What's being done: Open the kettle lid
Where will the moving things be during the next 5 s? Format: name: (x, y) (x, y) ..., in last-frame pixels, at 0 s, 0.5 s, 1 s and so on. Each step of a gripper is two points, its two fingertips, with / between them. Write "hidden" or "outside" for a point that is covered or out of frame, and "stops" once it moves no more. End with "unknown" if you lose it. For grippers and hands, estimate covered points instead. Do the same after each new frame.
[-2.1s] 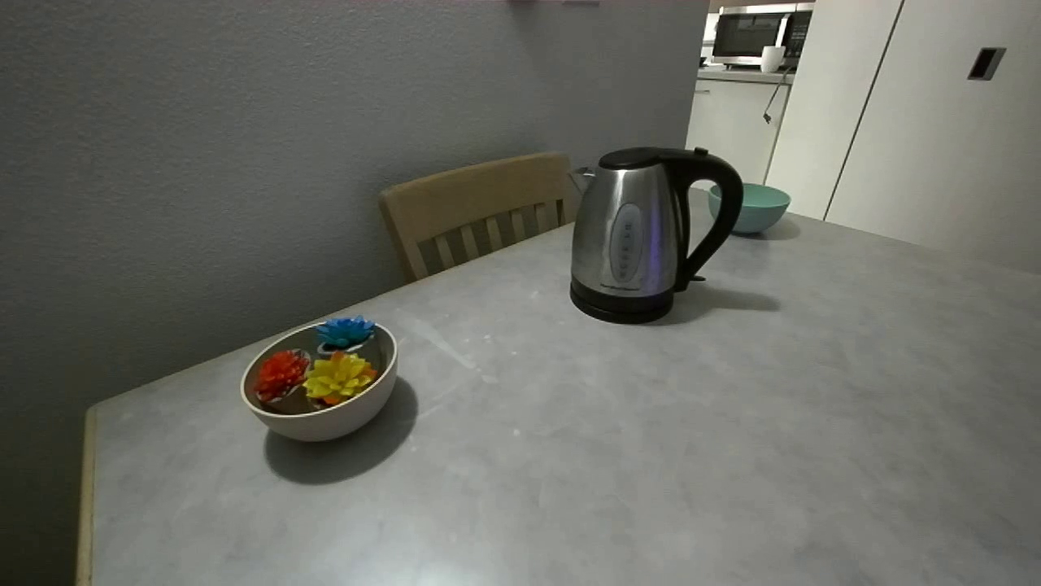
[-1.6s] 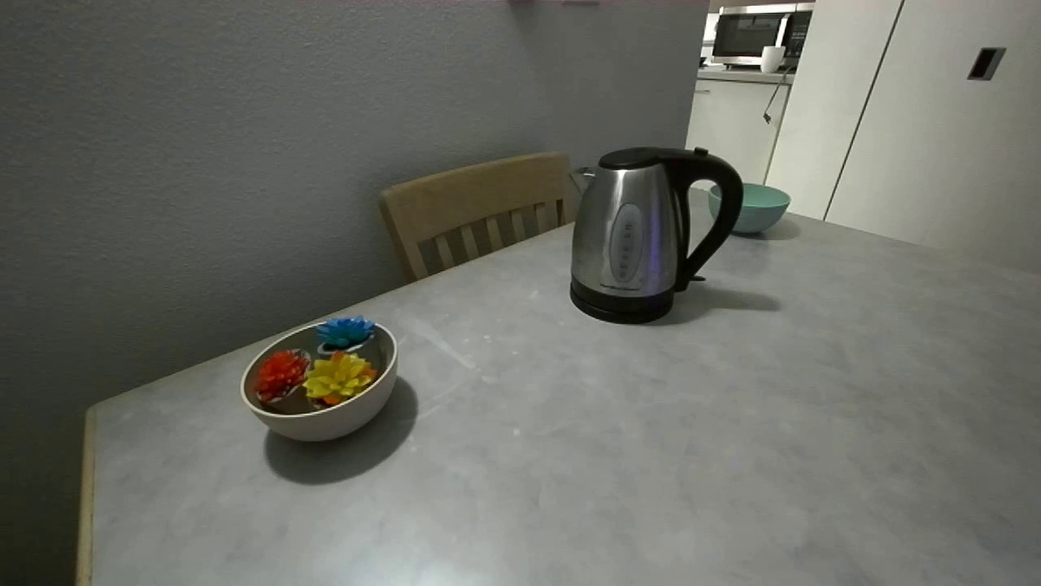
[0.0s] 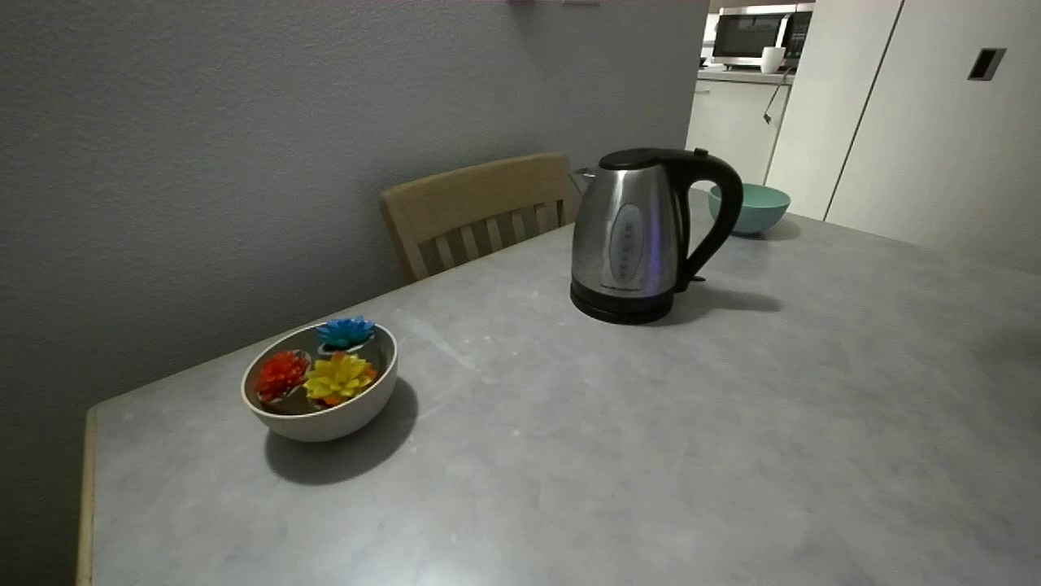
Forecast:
black kettle lid: (631, 158) (631, 158) (631, 158) (631, 158) (631, 158) (631, 158) (631, 158) (631, 158) (645, 141) (656, 124) (652, 124)
gripper: outside (789, 25)/(780, 25) (744, 83)/(744, 83) (720, 110)/(720, 110) (717, 134)/(716, 134) (713, 159)/(713, 159) (704, 147)/(704, 147) (703, 122)/(703, 122) (710, 156)/(710, 156) (710, 154)/(710, 154) (702, 95)/(702, 95)

